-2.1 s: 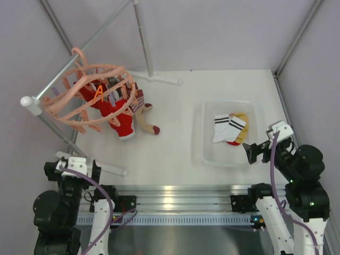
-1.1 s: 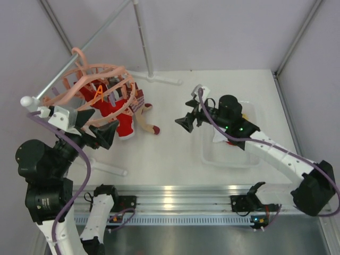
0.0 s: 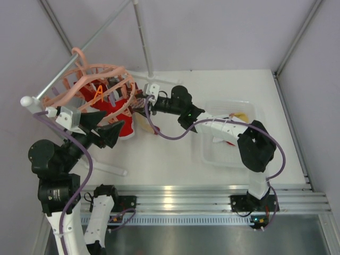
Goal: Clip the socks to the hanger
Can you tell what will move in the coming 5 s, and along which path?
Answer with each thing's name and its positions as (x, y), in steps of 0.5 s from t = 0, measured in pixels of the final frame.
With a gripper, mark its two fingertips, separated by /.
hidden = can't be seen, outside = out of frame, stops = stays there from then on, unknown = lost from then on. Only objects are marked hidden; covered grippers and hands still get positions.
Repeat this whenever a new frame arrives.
robot's left gripper: (106, 111)/(123, 119) (109, 110)/(124, 118) (117, 113)/(128, 117) (108, 111)/(113, 111) (110, 112)/(121, 113) (112, 102)/(125, 121) (120, 91)/(121, 111) (145, 110)/(140, 126) (143, 108)/(138, 123) (141, 101)/(137, 116) (138, 99)/(134, 112)
robot's right gripper: (131, 109)/(135, 96) (132, 103)/(134, 98) (135, 104)/(136, 100) (137, 111)/(138, 107) (138, 112)/(139, 108) (136, 115)/(137, 111) (138, 113)/(139, 109) (140, 110)/(140, 107) stops

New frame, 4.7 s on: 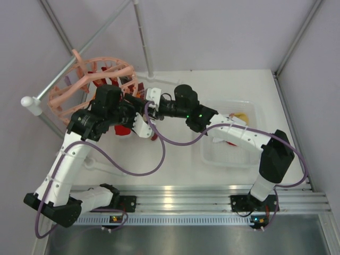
white sock with black stripes: (230, 131) (230, 131) (230, 131) (230, 131) (230, 131) (230, 131) (229, 131) (229, 127) (230, 122) (233, 129) (234, 133)
robot's left gripper: (140, 100)/(136, 114) (137, 102)/(135, 110) stops
robot's right gripper: (140, 110)/(141, 106) (140, 110)/(141, 106) (143, 112)/(145, 103) (159, 110)/(165, 89) (208, 102)/(218, 90) (232, 121)/(244, 122) (234, 125)/(241, 127) (236, 121)/(237, 122) (234, 108)/(235, 108) (233, 122)/(233, 122) (232, 126)/(232, 125)

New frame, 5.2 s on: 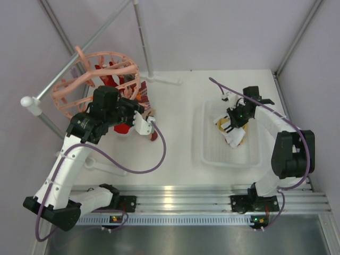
pink round clip hanger: (95, 85) (96, 85) (97, 85) (99, 85) (101, 85) stops
white sock with black stripes: (234, 133) (233, 122) (224, 113) (205, 107) (175, 115) (166, 121) (163, 117) (167, 121) (167, 120) (165, 117) (164, 117)
white sock with black stripes: (225, 129) (225, 125) (228, 130) (229, 141) stops
robot's right gripper: (232, 126)/(232, 125) (241, 106)/(241, 106) (239, 89)/(239, 89) (200, 93)/(200, 92) (170, 103)/(170, 103) (163, 107)/(163, 107) (161, 107)/(161, 106) (162, 110)/(162, 110) (162, 110)/(162, 110) (161, 106)/(161, 106) (160, 106)/(160, 106)

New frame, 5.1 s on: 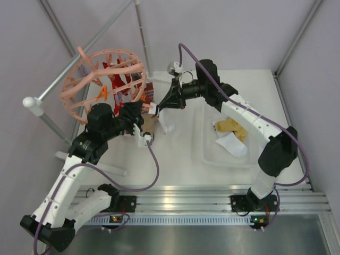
pink round clip hanger: (103, 86) (103, 86) (97, 91) (92, 95) (92, 95) (87, 94) stops
white sock with black stripes: (163, 117) (160, 116) (160, 117) (158, 116) (156, 113) (141, 122) (135, 127) (135, 128) (137, 128) stops
robot's left gripper: (143, 103)/(142, 108) (143, 104)/(142, 108) (145, 105)/(144, 114) (142, 109)/(144, 122) (132, 105)/(140, 117) (123, 96)/(133, 102) (118, 97)/(129, 102) stops
robot's right gripper: (159, 106)/(159, 106) (155, 106)/(155, 106) (155, 106)/(155, 106) (155, 105)/(155, 104) (154, 101)/(154, 101) (154, 101)/(156, 96) (145, 119)/(147, 107) (128, 128)/(128, 116) (118, 128)/(119, 117) (121, 127)/(121, 119) (123, 123)/(123, 119)

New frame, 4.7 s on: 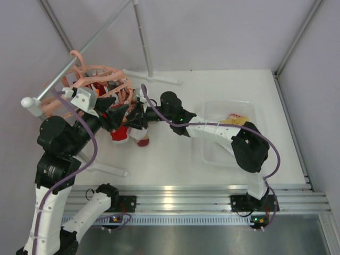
pink round clip hanger: (87, 95) (89, 95) (93, 98) (96, 98) (99, 96) (96, 94) (95, 92) (97, 90) (99, 88) (99, 86) (102, 84)
white sock with black stripes: (137, 129) (140, 127) (152, 124) (148, 124) (152, 124) (149, 124) (149, 122) (150, 120) stops
robot's left gripper: (116, 97)/(128, 104) (116, 97)/(129, 105) (125, 116)/(129, 130) (129, 114)/(127, 126) (133, 111)/(128, 122) (133, 109)/(128, 120) (138, 109)/(132, 119) (140, 104)/(132, 113) (138, 100)/(130, 109) (135, 103)/(134, 105) (138, 101)/(137, 102)
robot's right gripper: (122, 124)/(123, 120) (125, 121)/(125, 120) (134, 120)/(134, 118) (138, 122)/(138, 120) (139, 120)/(139, 118) (137, 119)/(137, 118) (137, 119)/(137, 117) (138, 115)/(138, 114) (137, 114)/(137, 113) (138, 114)/(138, 112) (148, 113)/(148, 102)

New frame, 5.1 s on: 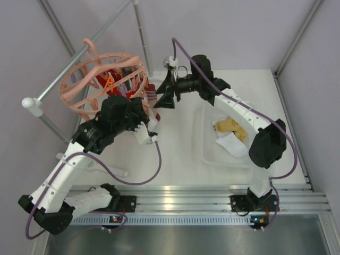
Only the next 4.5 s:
robot's right gripper: (154, 106)/(156, 93) (180, 101)/(185, 91) (219, 117)/(225, 110) (230, 138)/(235, 130) (224, 129)/(229, 125) (217, 132)/(221, 127) (219, 128)/(219, 128) (238, 114)/(238, 113) (231, 119)/(236, 115) (220, 128)/(224, 125)

